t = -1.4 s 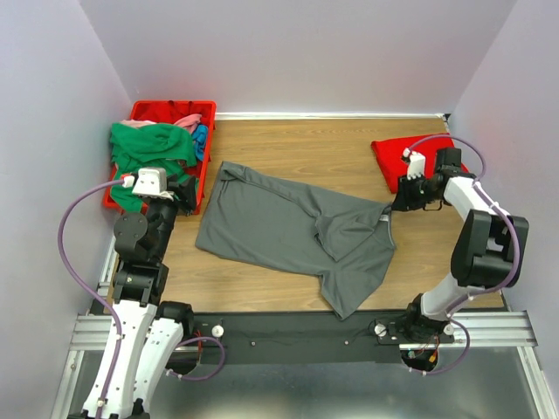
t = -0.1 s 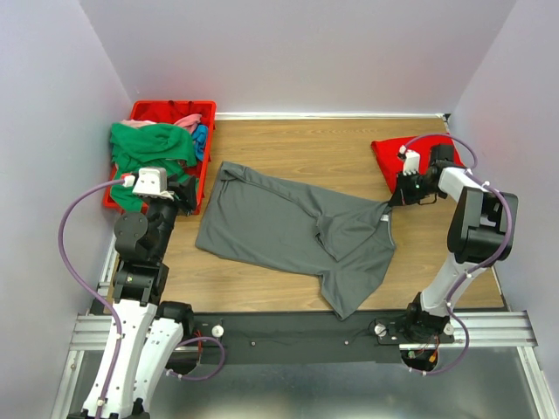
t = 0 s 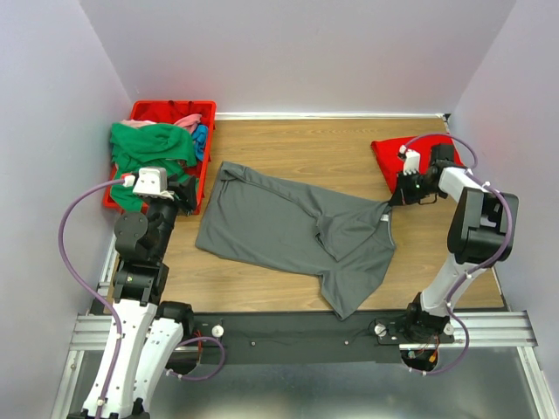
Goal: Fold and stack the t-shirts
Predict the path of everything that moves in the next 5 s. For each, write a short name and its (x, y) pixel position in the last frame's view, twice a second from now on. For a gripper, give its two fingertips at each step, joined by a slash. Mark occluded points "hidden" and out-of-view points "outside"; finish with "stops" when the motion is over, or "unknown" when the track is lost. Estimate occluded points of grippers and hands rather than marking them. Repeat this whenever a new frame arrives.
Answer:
grey t-shirt: (299, 232) (302, 230) (305, 228) (312, 224) (325, 216) (331, 214) stops
robot's left gripper: (178, 173)/(194, 174) (178, 173)/(194, 174) (179, 173)/(194, 174) (180, 173)/(196, 174) (186, 175)/(202, 176) (204, 180)/(221, 182) (216, 180)/(230, 181) (235, 174)/(246, 175) (242, 171)/(254, 171) (240, 169)/(248, 169) (243, 174)/(243, 174)
robot's right gripper: (390, 203)/(390, 203) (395, 195)/(395, 195) (400, 193)/(400, 193) (403, 183)/(403, 183) (408, 164)/(408, 164) (410, 159)/(416, 157) (406, 166)/(416, 163) (388, 185)/(396, 182) (386, 188)/(393, 184) stops

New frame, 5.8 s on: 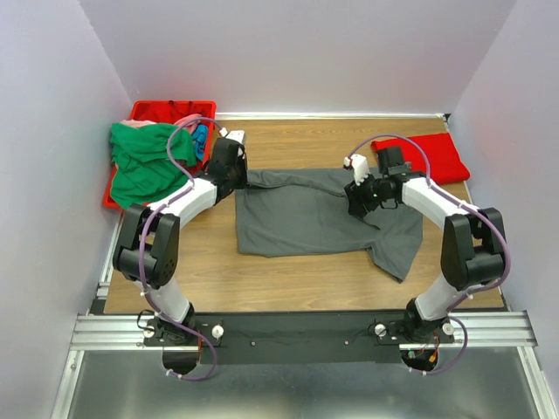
robot's left gripper: (245, 178)/(245, 178) (246, 182)/(246, 182) (243, 187)/(243, 187) (242, 193)/(242, 193) (242, 191)/(242, 191) (228, 188)/(242, 188) (232, 167)/(244, 167) (233, 175)/(244, 175) (236, 176)/(244, 176) (231, 176)/(239, 176) (229, 177)/(238, 177)
robot's right gripper: (350, 211)/(359, 203) (356, 205)/(357, 204) (359, 202)/(359, 202) (368, 195)/(368, 195) (371, 195)/(371, 195) (373, 196)/(385, 187) (401, 171)/(415, 168) (399, 172)/(409, 171) (400, 167)/(403, 167) (402, 165)/(402, 165) (402, 161)/(402, 161)

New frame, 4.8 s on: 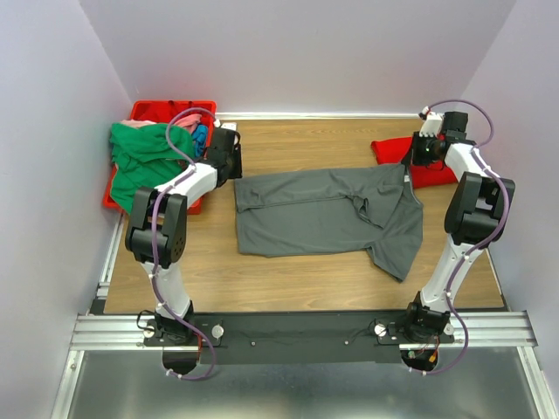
robot's left gripper: (227, 172)/(237, 171) (233, 181)/(240, 181) (238, 175)/(238, 175) (238, 171)/(238, 171) (231, 143)/(239, 143) (210, 165)/(219, 166) (209, 176)/(218, 178) (209, 176)/(219, 177) (227, 197)/(243, 198) (244, 243)/(256, 238) (237, 247)/(247, 241)
robot's right gripper: (402, 162)/(402, 162) (402, 158)/(402, 158) (404, 153)/(404, 153) (408, 150)/(408, 150) (411, 151)/(421, 149) (370, 184)/(370, 184) (358, 196)/(358, 196) (360, 198)/(360, 198) (366, 197)/(379, 185) (363, 242)/(376, 222) (362, 242)/(376, 222)

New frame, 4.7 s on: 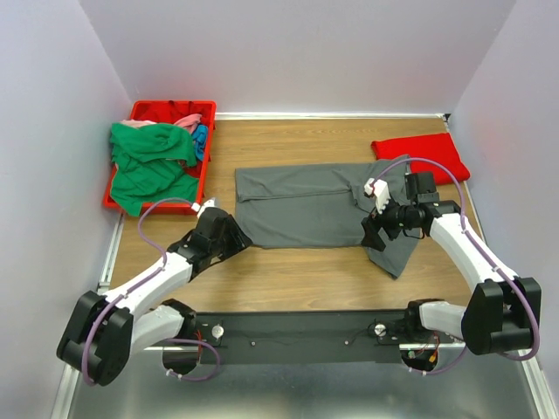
robot's left gripper: (240, 247)/(251, 241) (238, 247)/(247, 242) (239, 245)/(247, 241) (238, 245)/(247, 240) (241, 241)/(248, 237) (245, 237)/(247, 236) (248, 233)/(248, 233) (249, 230)/(249, 230) stops
robot's right gripper: (363, 242)/(376, 222) (362, 242)/(376, 222) (363, 241)/(376, 221) (363, 242)/(376, 222) (362, 242)/(375, 222) (362, 242)/(375, 222) (363, 242)/(376, 222) (364, 242)/(378, 222) (379, 257)/(389, 233) (395, 276)/(402, 255) (395, 276)/(401, 261)

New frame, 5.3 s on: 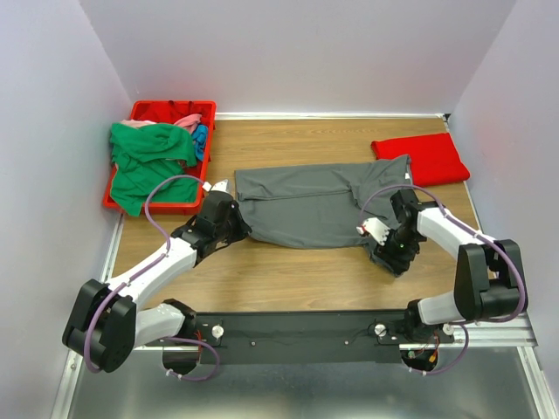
grey t-shirt: (332, 209) (332, 208) (332, 207) (332, 207) (332, 207) (332, 207) (332, 207) (331, 206) (330, 203) (329, 200) (328, 197)
robot's left gripper: (251, 229)/(251, 229) (250, 229)/(250, 229) (249, 229)/(249, 229) (248, 229)/(248, 229) (248, 229)/(248, 229) (249, 229)/(249, 229) (249, 229)/(249, 229) (249, 228)/(249, 228) (246, 226)/(246, 226) (241, 220)/(241, 220) (240, 212)/(240, 212)
robot's right gripper: (396, 272)/(400, 262) (398, 260)/(399, 257) (391, 241)/(391, 241) (392, 245)/(397, 234) (406, 253)/(410, 244) (403, 260)/(406, 250) (401, 257)/(401, 256) (407, 252)/(407, 252) (415, 243)/(415, 243) (415, 230)/(415, 230) (407, 202)/(407, 202)

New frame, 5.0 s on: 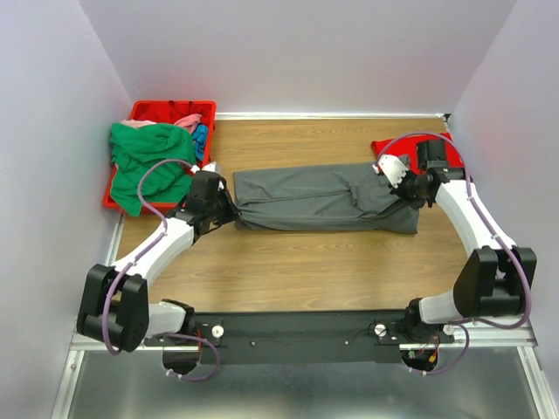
robot's left gripper: (240, 212)/(240, 212) (238, 212)/(238, 212) (240, 206)/(240, 206) (239, 206)/(239, 206) (238, 205)/(238, 205) (237, 207)/(237, 207) (237, 205)/(237, 205) (236, 203)/(236, 203) (229, 189)/(241, 188) (217, 176)/(234, 178) (216, 191)/(233, 193)
robot's right gripper: (407, 202)/(407, 202) (400, 184)/(400, 184) (397, 180)/(397, 180) (394, 176)/(394, 176) (392, 174)/(392, 174) (384, 171)/(384, 171) (381, 167)/(381, 167) (381, 167)/(381, 167) (380, 167)/(380, 167) (379, 165)/(379, 165) (373, 165)/(387, 156)

